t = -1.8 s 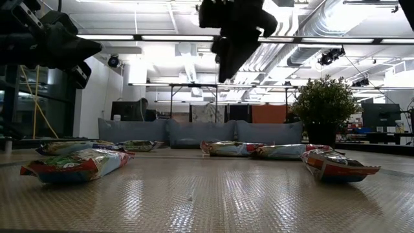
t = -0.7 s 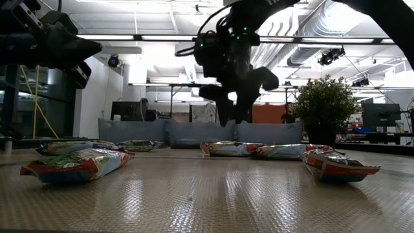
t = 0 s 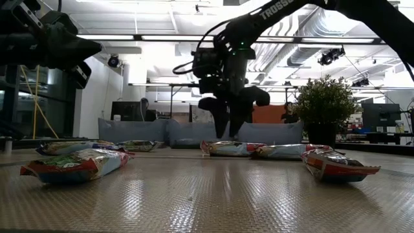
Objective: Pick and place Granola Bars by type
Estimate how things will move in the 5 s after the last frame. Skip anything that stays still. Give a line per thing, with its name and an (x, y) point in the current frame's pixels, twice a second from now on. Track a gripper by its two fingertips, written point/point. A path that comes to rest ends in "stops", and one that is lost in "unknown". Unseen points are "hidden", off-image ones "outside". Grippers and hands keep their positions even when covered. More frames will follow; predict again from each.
green granola bar: hidden hidden hidden hidden hidden hidden hidden hidden (166, 80) (141, 25) (146, 5)
robot's right gripper: (231, 139)/(220, 139) (232, 139)/(221, 139) (232, 147)/(221, 148) (233, 158)/(222, 159) (232, 161)/(225, 162) (230, 159)/(225, 160) (231, 158)/(226, 158) (211, 138)/(207, 139) (156, 71)/(155, 75) (131, 1)/(131, 7) outside

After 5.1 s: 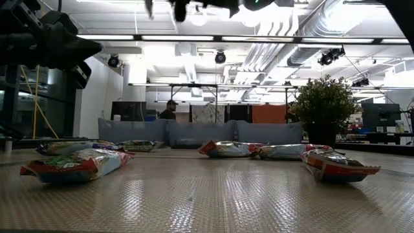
green granola bar: (148, 3) (185, 7) (195, 36) (197, 71) (204, 101) (212, 113) (213, 115) hidden hidden hidden hidden
robot's right gripper: outside outside (198, 12)/(201, 14) (194, 60)/(197, 62) (195, 102)/(197, 104) (209, 113)/(211, 114) (208, 112)/(209, 113) (207, 112)/(210, 114) (192, 98)/(192, 103) (223, 114)/(218, 118) (223, 130)/(214, 128)

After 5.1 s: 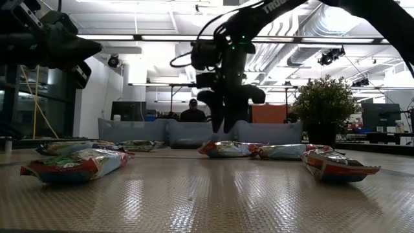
yellow-green granola bar: hidden hidden hidden hidden hidden hidden hidden (188, 72) (182, 47) (176, 22) (185, 64)
robot's right gripper: (226, 134)/(217, 132) (237, 135)/(227, 135) (236, 147)/(225, 146) (233, 152)/(224, 151) (228, 153)/(224, 152) (223, 154)/(222, 154) (206, 131)/(205, 131) (181, 70)/(181, 71) (167, 27)/(168, 28) (173, 20)/(174, 22) (181, 62)/(183, 63)

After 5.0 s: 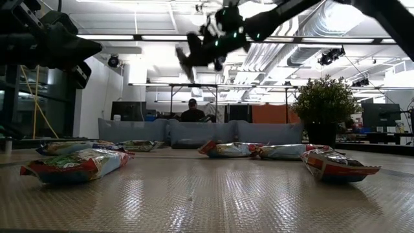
yellow-green granola bar: (185, 64) (201, 92) (211, 108) (215, 111) hidden hidden hidden hidden hidden hidden hidden
robot's right gripper: (181, 62)/(183, 63) (198, 98)/(199, 99) (209, 110)/(210, 111) (212, 113)/(213, 114) (204, 109)/(206, 111) (187, 96)/(190, 100) (188, 67)/(189, 73) (220, 31)/(220, 38) (260, 45)/(261, 51) (288, 89)/(289, 94) (293, 114)/(296, 122)

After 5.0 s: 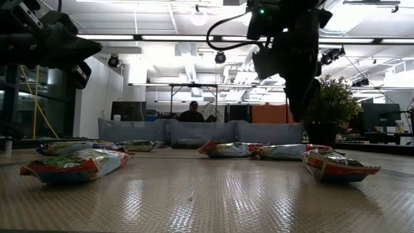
red and blue granola bar: (289, 152) (289, 152) (289, 152) (289, 152) (289, 152) (289, 152) (289, 151) (284, 144) (261, 109) (213, 41) (213, 35)
robot's right gripper: (293, 114)/(296, 122) (295, 118)/(295, 126) (293, 141)/(294, 144) (283, 155)/(289, 157) (282, 162)/(289, 165) (288, 166)/(290, 166) (287, 167)/(289, 167) (283, 160)/(284, 160) (247, 111)/(248, 113) (197, 29)/(199, 33) (205, 25)/(206, 27)

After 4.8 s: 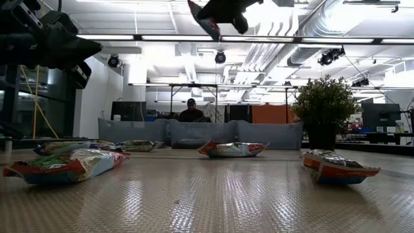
red and blue granola bar: (204, 20) (226, 57) (247, 94) (260, 115) (267, 125) hidden hidden hidden hidden hidden hidden
robot's right gripper: (197, 17)/(198, 20) (228, 51)/(230, 51) (246, 98)/(247, 98) (258, 126)/(258, 126) (262, 132)/(261, 131) (262, 132)/(262, 131) (264, 131)/(263, 129) (225, 78)/(226, 83) (209, 27)/(203, 39) (236, 87)/(225, 91) (260, 132)/(247, 135)

